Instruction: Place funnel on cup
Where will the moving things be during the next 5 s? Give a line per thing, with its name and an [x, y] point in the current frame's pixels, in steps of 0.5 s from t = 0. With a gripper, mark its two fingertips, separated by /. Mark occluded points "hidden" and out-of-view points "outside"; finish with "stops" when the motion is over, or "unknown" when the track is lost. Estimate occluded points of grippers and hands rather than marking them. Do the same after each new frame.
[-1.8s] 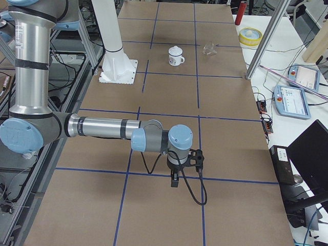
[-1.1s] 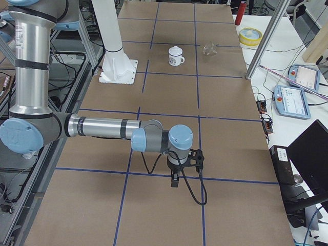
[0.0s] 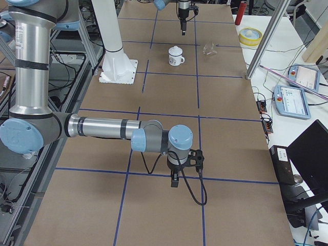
white lid with knob: [175, 50] [175, 50] [175, 50] [175, 50] [175, 50] [175, 47] [175, 40] [175, 34] [177, 38] [180, 44] [181, 46]
robot's left gripper: [181, 32]/[182, 37] [176, 41]/[177, 47] [174, 46]/[174, 52] [174, 47]/[174, 52] [174, 49]/[174, 51] [174, 46]/[174, 48] [175, 37]/[175, 39] [174, 32]/[173, 34] [176, 36]/[175, 38] [179, 43]/[179, 45] [180, 43]/[179, 46]

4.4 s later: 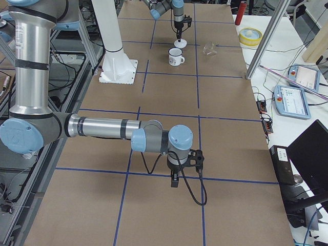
robot's left gripper: [179, 42]/[178, 44] [179, 44]/[179, 46] [181, 40]/[179, 46] [188, 34]/[188, 40] [193, 38]/[198, 40] [201, 43]/[209, 41] [203, 46]/[211, 43] [205, 49]/[213, 45] [208, 49]/[214, 46] [211, 48]/[213, 48] [214, 45]/[214, 45]

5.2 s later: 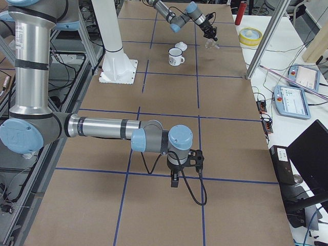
clear funnel: [211, 43] [201, 38] [191, 33] [181, 32] [174, 37] [174, 42] [174, 45] [175, 49] stops
robot's left gripper: [215, 42]/[215, 42] [209, 36]/[210, 36] [195, 32]/[196, 32] [178, 37]/[178, 38] [173, 42]/[173, 42] [172, 48]/[172, 48] [171, 51]/[171, 51] [171, 50]/[171, 53] [172, 44]/[171, 50] [185, 28]/[184, 32] [195, 7]/[193, 12]

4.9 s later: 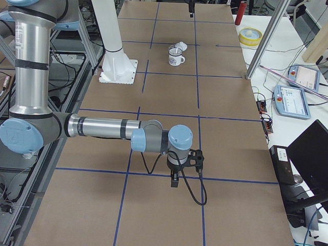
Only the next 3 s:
robot's left gripper: [194, 10]/[192, 15] outside/[192, 1] outside/[180, 2] stops

